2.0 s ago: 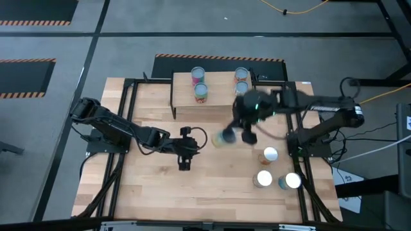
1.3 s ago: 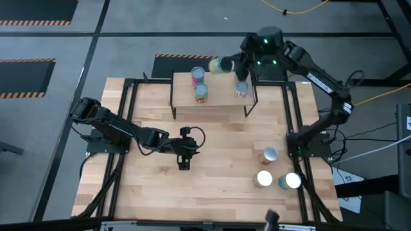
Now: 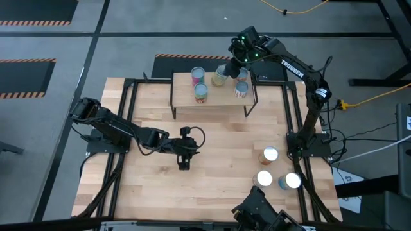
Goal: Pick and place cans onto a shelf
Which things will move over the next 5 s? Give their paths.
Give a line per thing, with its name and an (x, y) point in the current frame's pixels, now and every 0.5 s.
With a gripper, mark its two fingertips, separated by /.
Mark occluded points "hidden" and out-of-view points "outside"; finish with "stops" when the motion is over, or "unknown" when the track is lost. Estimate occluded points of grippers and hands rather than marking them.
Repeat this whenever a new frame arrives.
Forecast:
orange can: (268, 156) (268, 156) (268, 156) (268, 156) (268, 156) (268, 156) (268, 156) (268, 156) (268, 156) (267, 155) (259, 148)
robot's right gripper: (227, 66)/(227, 66) (226, 65)/(227, 64) (225, 64)/(227, 62) (236, 69)/(238, 66) (251, 117)/(251, 113) (268, 141)/(268, 137) (272, 148)/(272, 145) stops

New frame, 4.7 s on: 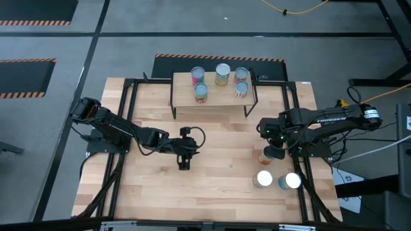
orange can: (267, 155) (254, 142) (240, 130) (229, 116) (227, 97) (225, 90) stops
robot's right gripper: (271, 146)/(271, 146) (266, 144)/(266, 144) (254, 129)/(254, 129) (234, 104)/(234, 104) (232, 84)/(232, 84) (232, 82)/(232, 82) (231, 82)/(231, 81) (230, 82)/(231, 80) (230, 83)/(231, 80) (240, 108)/(241, 105) (254, 138)/(254, 135)

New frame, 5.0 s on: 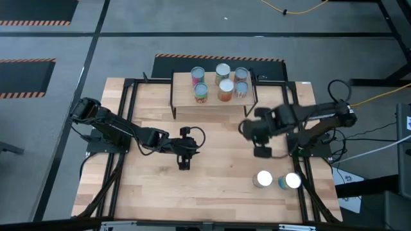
white and blue can: (263, 179) (263, 179) (263, 179) (263, 180) (263, 181) (263, 182) (247, 174) (227, 151) (217, 140) stops
robot's right gripper: (254, 138)/(254, 135) (268, 159)/(267, 156) (264, 169)/(264, 166) (264, 170)/(263, 168) (266, 173)/(266, 171) (264, 173)/(264, 173) (251, 167)/(251, 167) (231, 143)/(231, 143) (223, 129)/(223, 129) (219, 130)/(219, 130) (218, 131)/(218, 130)

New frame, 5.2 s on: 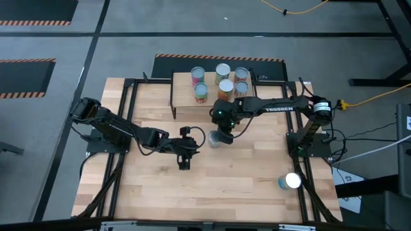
robot's left gripper: (200, 147)/(200, 151) (200, 147)/(200, 151) (200, 147)/(200, 152) (204, 145)/(204, 149) (219, 130)/(220, 134) (217, 123)/(219, 127) (212, 126)/(214, 129) (210, 128)/(212, 131) (210, 131)/(212, 134) stops
robot's right gripper: (218, 131)/(218, 130) (218, 129)/(218, 128) (226, 134)/(226, 133) (250, 146)/(250, 144) (262, 153)/(262, 151) stops

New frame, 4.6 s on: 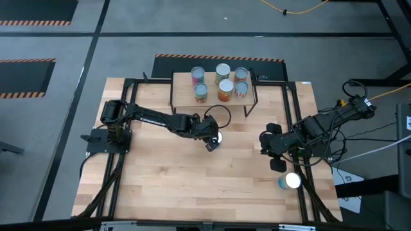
white and blue can: (215, 139) (213, 139) (205, 131) (192, 107) (181, 83) (179, 74) (184, 76) stops
robot's left gripper: (211, 132)/(212, 133) (211, 132)/(211, 132) (203, 123)/(203, 123) (185, 99)/(185, 99) (169, 73)/(169, 73) (170, 67)/(170, 67) (176, 68)/(176, 68) (175, 68)/(176, 69) (176, 63)/(180, 64) (179, 70)/(182, 73) (191, 98)/(193, 102)
robot's right gripper: (261, 154)/(261, 152) (261, 154)/(261, 152) (261, 154)/(261, 152) (260, 154)/(260, 153) (260, 154)/(260, 153) (260, 154)/(260, 153) (261, 154)/(260, 153) (261, 154)/(260, 153) (261, 156)/(261, 154) (274, 174)/(274, 172) (285, 176)/(285, 174)

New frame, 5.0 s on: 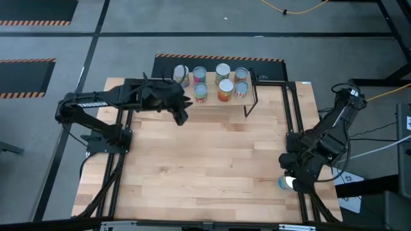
turquoise can: (290, 182) (290, 182) (290, 182) (290, 182) (290, 184) (286, 187) (261, 176) (232, 158) (217, 144) (214, 141) (213, 141)
robot's left gripper: (191, 98)/(193, 102) (194, 108)/(196, 112) stops
robot's right gripper: (285, 176)/(285, 174) (289, 177)/(289, 176) (291, 177)/(290, 171) (295, 175)/(295, 170) (296, 177)/(296, 173) (289, 178)/(289, 178) (266, 169)/(266, 169) (239, 149)/(239, 149) (219, 134)/(219, 134) (218, 132)/(218, 132) (217, 134)/(216, 130)

